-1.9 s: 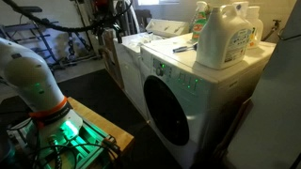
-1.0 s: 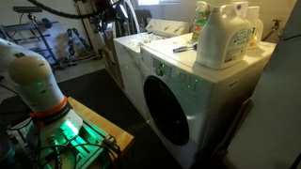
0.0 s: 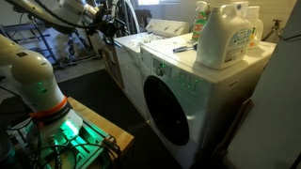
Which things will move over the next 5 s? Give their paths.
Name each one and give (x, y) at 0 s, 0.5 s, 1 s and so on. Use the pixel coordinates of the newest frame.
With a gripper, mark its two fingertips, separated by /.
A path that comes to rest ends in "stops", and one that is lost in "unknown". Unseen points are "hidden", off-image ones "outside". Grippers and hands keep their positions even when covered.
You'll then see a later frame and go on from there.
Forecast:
gripper: (129, 34)/(122, 46) (130, 36)/(122, 48) (130, 40)/(125, 53) (130, 45)/(130, 58) (132, 49)/(133, 61) (132, 49)/(134, 61) (136, 52)/(138, 63) (139, 52)/(142, 62) (140, 52)/(145, 62) (140, 51)/(146, 60) (141, 50)/(147, 59)

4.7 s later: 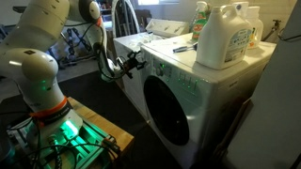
gripper: (141, 51)/(147, 60) (140, 51)/(147, 59) (140, 51)/(147, 59) (139, 51)/(147, 59) (127, 50)/(137, 56) (122, 57)/(131, 63) (132, 59)/(140, 67) (136, 57)/(144, 65) (138, 53)/(147, 61) stops

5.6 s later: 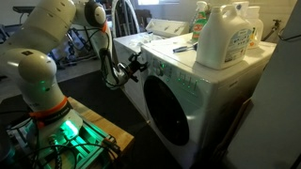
white detergent drawer: (147, 57) (147, 57) (143, 59) (139, 61) stops
gripper: (141, 52)/(148, 60) (140, 52)/(148, 60) (133, 54)/(142, 62) (125, 56)/(135, 64) (123, 57)/(132, 65) (124, 56)/(132, 65) (120, 53)/(126, 63) (125, 49)/(127, 60) (129, 36)/(128, 47) (129, 38)/(128, 49) (134, 28)/(130, 39)

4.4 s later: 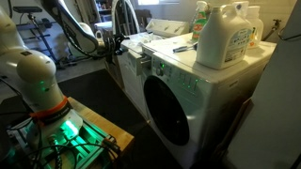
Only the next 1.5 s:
gripper: (129, 38)/(128, 49) (133, 30)/(130, 41) (142, 21)/(135, 31) (149, 35)/(141, 42)

